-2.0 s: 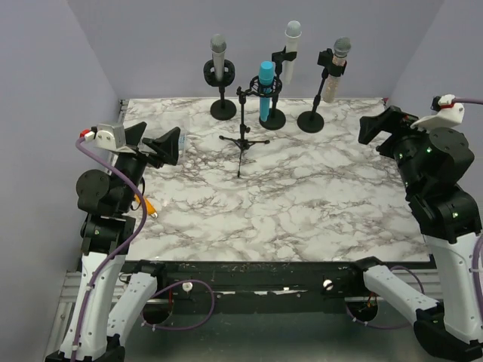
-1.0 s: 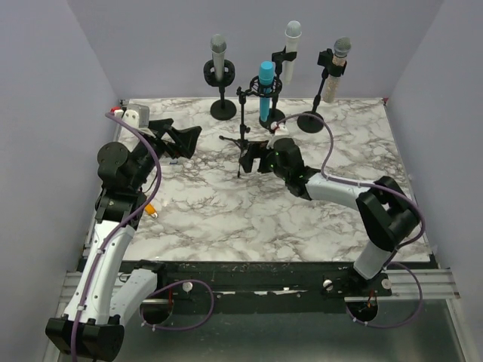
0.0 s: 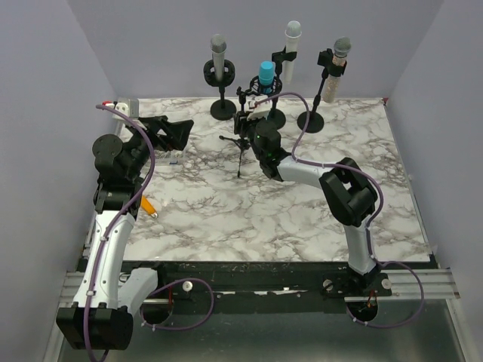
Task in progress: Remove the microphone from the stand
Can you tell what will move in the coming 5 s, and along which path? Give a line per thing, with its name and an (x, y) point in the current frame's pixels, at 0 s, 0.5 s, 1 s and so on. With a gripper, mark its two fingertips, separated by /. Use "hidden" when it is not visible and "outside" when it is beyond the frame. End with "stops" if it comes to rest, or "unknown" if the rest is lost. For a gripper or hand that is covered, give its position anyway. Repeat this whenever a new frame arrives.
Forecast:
blue microphone: (266, 89) (267, 91) (269, 108) (270, 132) (280, 142) (294, 144) (269, 140) stops
black tripod stand with shock mount: (248, 121) (248, 124) (251, 142) (256, 167) (264, 175) (274, 176) (258, 176) stops
robot's left gripper: (166, 116)/(191, 119) (168, 115)/(192, 119) (175, 119)/(197, 122) (197, 126)/(218, 131) (219, 137)/(241, 150) (231, 142)/(251, 160) (239, 147)/(258, 164) (243, 151)/(261, 168) (241, 154)/(260, 172) (234, 149)/(255, 167) (228, 145)/(251, 164)
robot's right gripper: (234, 114)/(245, 112) (237, 114)/(240, 113) (239, 137)/(242, 136) (247, 170)/(249, 169) (248, 190)/(265, 182) (262, 203)/(282, 194) (257, 188)/(280, 177) (268, 187)/(291, 181) (264, 183)/(280, 180) (281, 122)/(303, 117) (255, 123)/(278, 116)

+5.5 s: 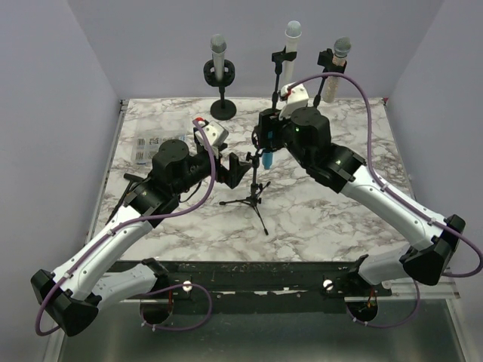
blue microphone: (269, 140) (272, 122) (276, 104) (298, 84) (350, 116) (326, 148) (309, 172) (304, 177) stops
robot's right gripper: (257, 127)/(280, 120) (260, 127)/(275, 123) (268, 90)/(286, 86) (296, 67)/(315, 65) (347, 100)/(367, 102) (322, 126)/(338, 126) (302, 148)/(315, 148) (295, 159)/(307, 158) (295, 158)/(306, 157) (290, 156)/(308, 156) (294, 151)/(314, 154)

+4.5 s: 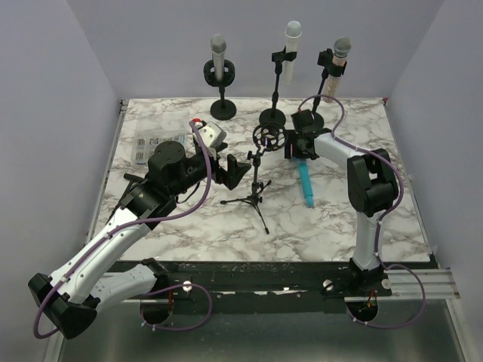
black tripod stand with shock mount: (259, 174) (259, 174) (259, 174) (259, 174) (259, 174) (256, 175) (251, 175) (246, 174) (243, 172) stops
robot's left gripper: (229, 145)/(251, 165) (230, 145)/(252, 166) (235, 148)/(255, 170) (237, 149)/(256, 171) (238, 149)/(257, 171) (239, 150)/(258, 172) (236, 148)/(256, 169) (233, 148)/(254, 167) (226, 145)/(250, 163) (205, 140)/(233, 156) (198, 137)/(227, 151)
robot's right gripper: (290, 156)/(308, 156) (294, 151)/(314, 153) (267, 182)/(275, 187) (263, 180)/(265, 185) (260, 184)/(260, 187) (259, 186)/(259, 186) (254, 187)/(254, 187) (247, 186)/(248, 185) (244, 183)/(246, 182) (244, 181)/(247, 179) (253, 192)/(253, 192)

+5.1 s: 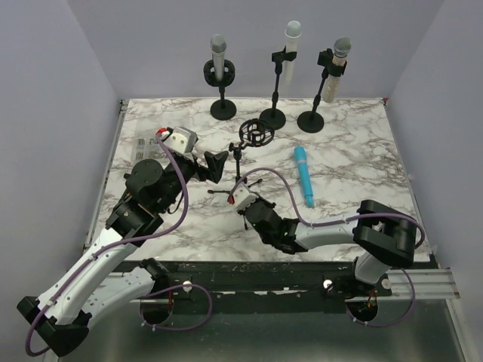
robot's left gripper: (198, 137)/(227, 151) (201, 138)/(230, 152) (207, 140)/(234, 155) stops
robot's right gripper: (253, 193)/(254, 192) (250, 195)/(270, 186) (245, 178)/(254, 184) (243, 178)/(245, 184) (243, 179)/(243, 182) (245, 179)/(246, 180) (246, 176)/(251, 175) (252, 163)/(266, 160) (250, 166)/(265, 164) (243, 207)/(256, 203) (245, 210)/(251, 208)

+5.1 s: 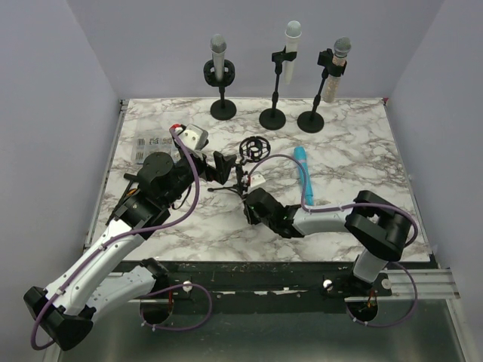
black tripod stand with shock mount: (243, 173) (236, 163) (229, 140) stops
glittery microphone with silver head: (337, 69) (337, 69) (337, 69) (337, 69) (337, 69) (337, 69) (337, 69) (337, 69) (349, 65) (367, 61) (286, 131)
black round-base stand with clip: (318, 97) (318, 97) (318, 97) (318, 97) (318, 97) (318, 97) (318, 97) (318, 97) (323, 92) (332, 85) (262, 163)
robot's left gripper: (210, 141)/(236, 155) (208, 140)/(235, 155) (197, 137)/(226, 150) (193, 136)/(222, 147) (193, 136)/(222, 146) (195, 136)/(224, 148) (195, 136)/(224, 147) (195, 136)/(223, 147) (195, 136)/(223, 146) (196, 136)/(223, 147) (200, 137)/(227, 148)
robot's right gripper: (245, 210)/(249, 208) (233, 194)/(234, 194) (227, 173)/(229, 173) (220, 174)/(235, 171) (258, 162)/(277, 161) (319, 111)/(339, 121) (325, 81)/(341, 88) (321, 81)/(337, 84) (325, 82)/(336, 83) (340, 73)/(352, 75) (269, 146)/(279, 140)

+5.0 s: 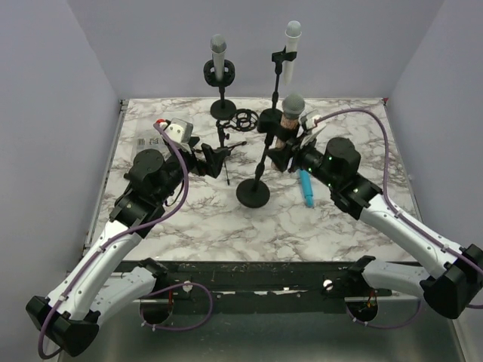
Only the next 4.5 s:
glittery microphone with silver head: (286, 130) (266, 167) (275, 179) (278, 179) (279, 179) (279, 178) (276, 181) stops
black round-base stand with clip: (262, 163) (256, 201) (260, 204) (260, 204) (260, 204) (259, 204) (258, 208) stops
robot's left gripper: (200, 137)/(227, 148) (203, 137)/(229, 149) (214, 140)/(237, 154) (223, 143)/(245, 159) (231, 145)/(249, 166) (252, 160)/(261, 187) (260, 168)/(267, 195) (263, 175)/(268, 196) stops
robot's right gripper: (269, 148)/(278, 142) (257, 187)/(266, 178) (260, 194)/(282, 176) (267, 181)/(290, 163) (268, 172)/(284, 160) (271, 169)/(282, 160) (265, 174)/(275, 165) (261, 176)/(280, 158) (264, 171)/(277, 160) (264, 171)/(277, 159)

